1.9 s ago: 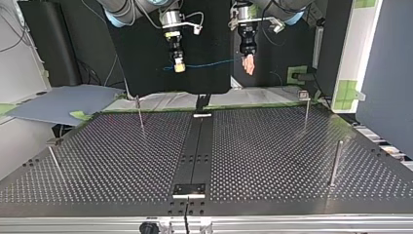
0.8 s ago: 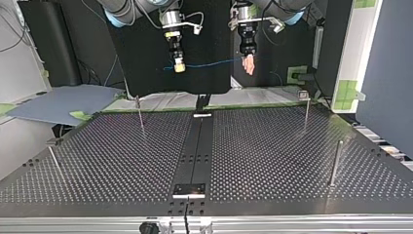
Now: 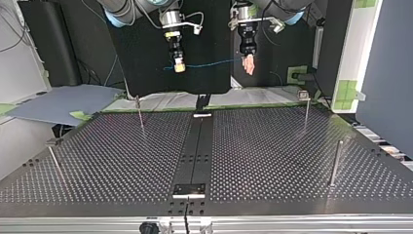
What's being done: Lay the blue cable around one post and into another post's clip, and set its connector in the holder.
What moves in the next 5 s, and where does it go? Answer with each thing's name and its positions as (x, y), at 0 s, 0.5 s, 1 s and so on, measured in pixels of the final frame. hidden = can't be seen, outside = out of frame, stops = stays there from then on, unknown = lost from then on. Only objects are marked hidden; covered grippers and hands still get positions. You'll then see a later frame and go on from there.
blue cable: (230, 61) (230, 61) (230, 61) (230, 61) (230, 61) (230, 61) (230, 60) (229, 51) (227, 52) (225, 58) (228, 75)
robot's left gripper: (248, 63) (248, 63) (248, 63) (248, 63) (248, 63) (248, 63) (248, 63) (247, 51) (245, 52) (243, 58) (257, 74)
robot's right gripper: (180, 68) (180, 68) (180, 68) (180, 68) (180, 68) (180, 68) (180, 68) (177, 60) (176, 60) (169, 69) (168, 85)

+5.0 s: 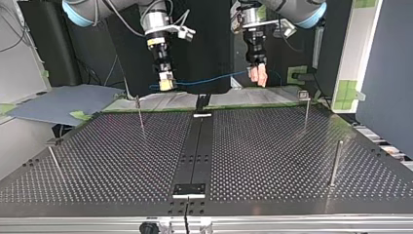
blue cable: (228, 75) (235, 89) (254, 96) (275, 108) (288, 119) (297, 128) (307, 135) (315, 141) (316, 150) (312, 153) (303, 154)
robot's left gripper: (257, 74) (273, 90) (302, 103) (336, 119) (361, 137) (373, 152) (395, 160) (411, 165) (404, 178) (389, 174) (363, 166)
robot's right gripper: (168, 85) (165, 98) (189, 103) (202, 112) (211, 116) (217, 122) (224, 128) (226, 132) (226, 139) (227, 140) (214, 140)

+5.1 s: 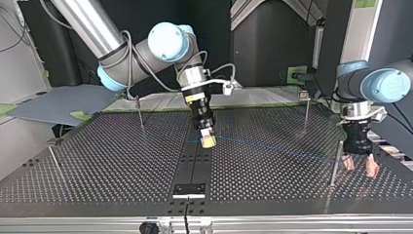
blue cable: (301, 154) (290, 151) (280, 148) (271, 142) (265, 133) (259, 122) (254, 114) (251, 110) (251, 109) (253, 109) (261, 105)
robot's left gripper: (359, 163) (349, 161) (345, 161) stops
robot's right gripper: (210, 139) (182, 131) (171, 122) (157, 110) (144, 93) (139, 73) (125, 65) (111, 72) (99, 79) (108, 84) (117, 83)

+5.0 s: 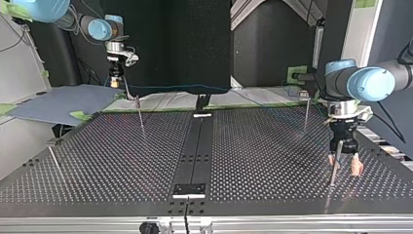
blue cable: (261, 105) (262, 109) (259, 109) (256, 110) (258, 110) (260, 110) (261, 111) (263, 113) stops
robot's left gripper: (345, 162) (345, 162) (345, 162) (345, 162) (343, 162) (345, 157) (345, 150) (354, 130) (374, 140) (388, 152) (395, 149)

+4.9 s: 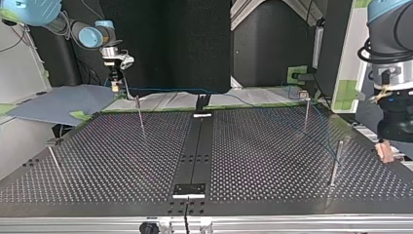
robot's left gripper: (402, 152) (378, 138) (366, 135) (362, 139) (360, 138) (358, 136) (360, 132) (360, 132) (361, 132) (359, 132) (316, 117)

